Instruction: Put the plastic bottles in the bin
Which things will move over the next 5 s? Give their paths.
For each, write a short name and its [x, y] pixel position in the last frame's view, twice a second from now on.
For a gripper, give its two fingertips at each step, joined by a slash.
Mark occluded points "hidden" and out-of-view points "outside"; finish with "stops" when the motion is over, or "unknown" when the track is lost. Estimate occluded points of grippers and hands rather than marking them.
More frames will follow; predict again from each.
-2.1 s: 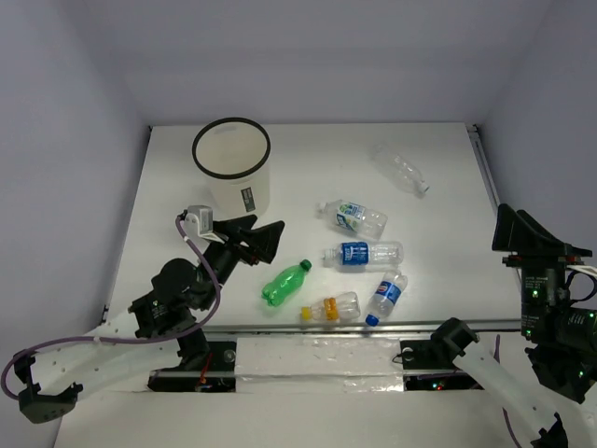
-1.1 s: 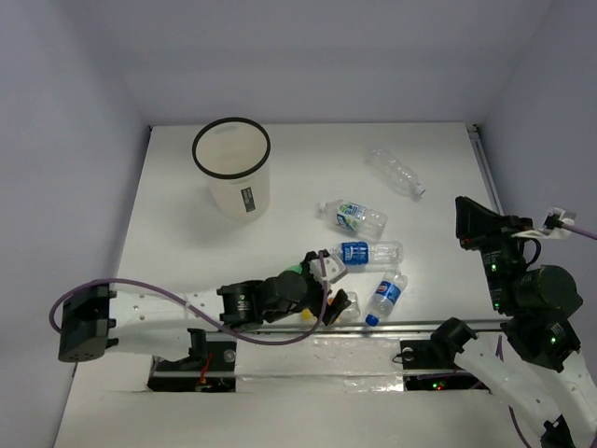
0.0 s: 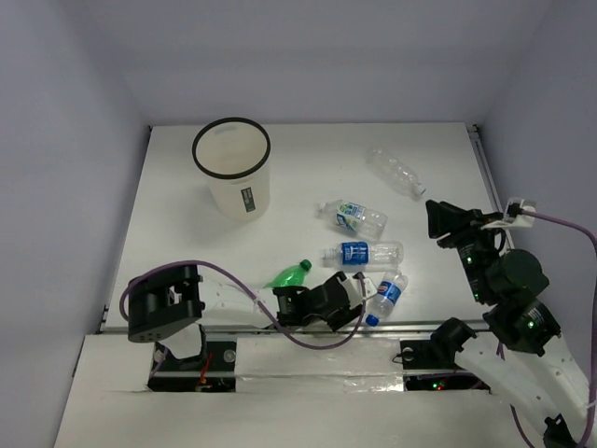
small bottle with orange label and yellow cap: hidden [299, 222] [282, 194] [253, 145] [236, 121] [224, 114] [225, 128] [225, 133] hidden hidden hidden
clear unlabelled bottle: [396, 173] [396, 172] [398, 172] [399, 172] [398, 172] [397, 173] [398, 178] [402, 177] [383, 142] [293, 99] [230, 127]
robot's left gripper: [339, 295]/[348, 310] [329, 247]/[342, 260] [279, 183]/[296, 187] [237, 125]/[253, 122] [220, 100]/[235, 94] [206, 99]/[220, 92] [214, 117]/[228, 111] [210, 125]/[232, 116] [203, 103]/[221, 96] [204, 165]/[208, 164] [190, 183]/[194, 183]
robot's right gripper: [426, 197]/[438, 199] [379, 201]/[385, 202] [355, 154]/[377, 153] [376, 145]/[401, 144] [379, 159]/[405, 154] [376, 162]/[403, 156] [381, 169]/[401, 164] [391, 173]/[403, 170] [395, 130]/[410, 130] [284, 85]/[295, 80] [213, 119]/[223, 115]

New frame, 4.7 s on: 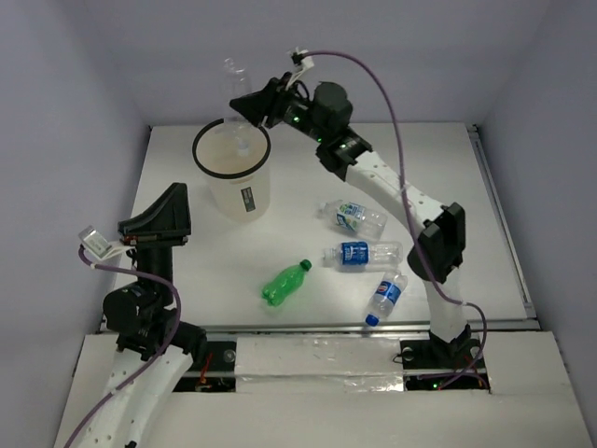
clear unlabelled bottle: [238, 106] [223, 144] hidden hidden hidden hidden hidden hidden hidden hidden hidden
small bottle with blue label and blue cap: [386, 297] [386, 297] [386, 297] [386, 297] [386, 297] [387, 294] [378, 291] [347, 235] [277, 168] [247, 132] [225, 109]
robot's left gripper: [180, 180]/[184, 180] [193, 183]/[198, 184] [237, 181]/[238, 181] [348, 223]/[363, 238] [384, 249]/[396, 270] [383, 276]/[396, 299] [384, 286]/[392, 299] [366, 234]/[377, 248] [262, 154]/[278, 155] [227, 112]/[242, 107] [213, 102]/[229, 97]
robot's right gripper: [232, 99]/[242, 95] [209, 125]/[229, 117] [235, 118]/[262, 106] [396, 123]/[406, 123] [411, 158]/[435, 162] [413, 162]/[439, 166] [412, 164]/[439, 168] [407, 172]/[415, 173] [347, 199]/[375, 192] [338, 216]/[363, 201] [342, 213]/[361, 199]

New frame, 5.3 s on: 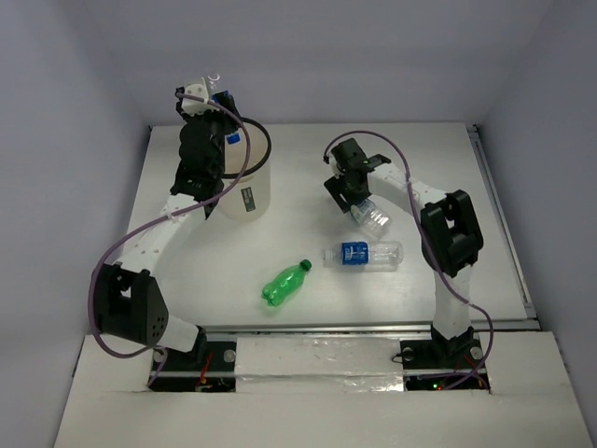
small bottle with blue label and blue cap: [222, 107] [226, 131] [229, 163] [230, 169] [230, 171] hidden hidden hidden hidden hidden hidden
clear bottle with green and blue label: [362, 210] [357, 166] [326, 104] [255, 117] [220, 136] [223, 147] stops
robot's left gripper: [209, 100]/[226, 97] [208, 111]/[228, 108] [197, 98]/[227, 92] [165, 66]/[195, 64] [180, 68]/[210, 69] [198, 72]/[228, 73] [258, 74]/[258, 74] [367, 205]/[380, 219] [386, 243]/[398, 268] [385, 246]/[392, 263] [376, 215]/[386, 228]
robot's right gripper: [349, 206]/[367, 194] [356, 163]/[379, 155] [320, 110]/[342, 103] [238, 102]/[253, 96] [208, 126]/[230, 118] [216, 123]/[239, 115] [311, 109]/[314, 109] [481, 127]/[499, 130] [447, 143]/[473, 147] [442, 146]/[467, 148] [432, 161]/[439, 162]

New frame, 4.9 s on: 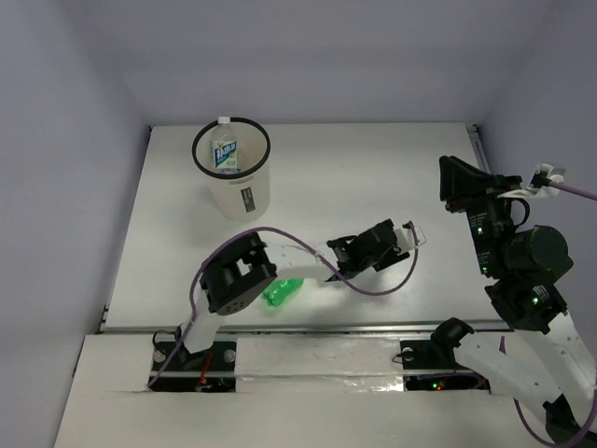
large bottle with blue label and white cap: hidden [291, 164] [261, 139] [228, 122] [218, 126] [218, 128] [218, 127] [220, 137] [222, 153] [223, 163] [223, 163]
green bottle: [285, 283] [285, 283] [285, 283] [286, 283] [286, 283] [286, 283] [286, 284] [287, 267] [287, 235] [283, 185] [263, 143]
robot's left gripper: [379, 236]/[386, 249] [309, 139]/[325, 144] [248, 98]/[265, 97] [211, 82]/[227, 78] [204, 89]/[221, 85] [202, 93]/[218, 89] [200, 92]/[216, 88] [197, 103]/[216, 97] [185, 111]/[219, 99] [175, 103]/[205, 92] [196, 198]/[202, 198]
robot's right gripper: [441, 153]/[449, 154] [406, 188]/[414, 185] [315, 266]/[335, 257] [288, 275]/[312, 273] [279, 266]/[304, 267] [278, 263]/[305, 262] [274, 272]/[298, 269] [280, 271]/[294, 269] [281, 250]/[294, 248] [285, 141]/[301, 141] [257, 83]/[273, 82]

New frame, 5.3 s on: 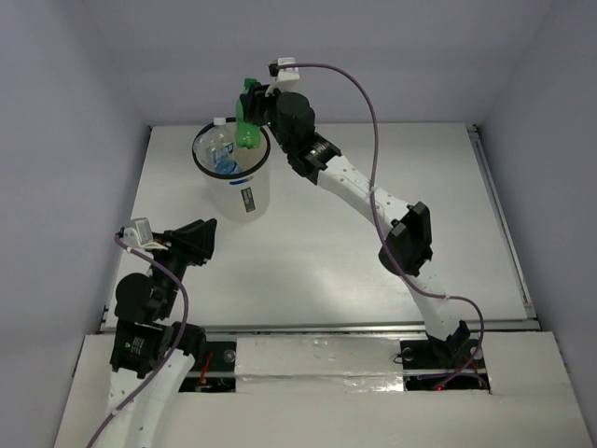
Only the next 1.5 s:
green bottle: [249, 115] [247, 125] [244, 134] [244, 135]
robot's left gripper: [204, 217]/[213, 216] [196, 223]/[219, 221] [193, 225]/[219, 221] [190, 220]/[217, 216]
robot's right gripper: [241, 93]/[257, 91] [232, 123]/[257, 112] [236, 114]/[267, 101] [365, 125]/[366, 125]

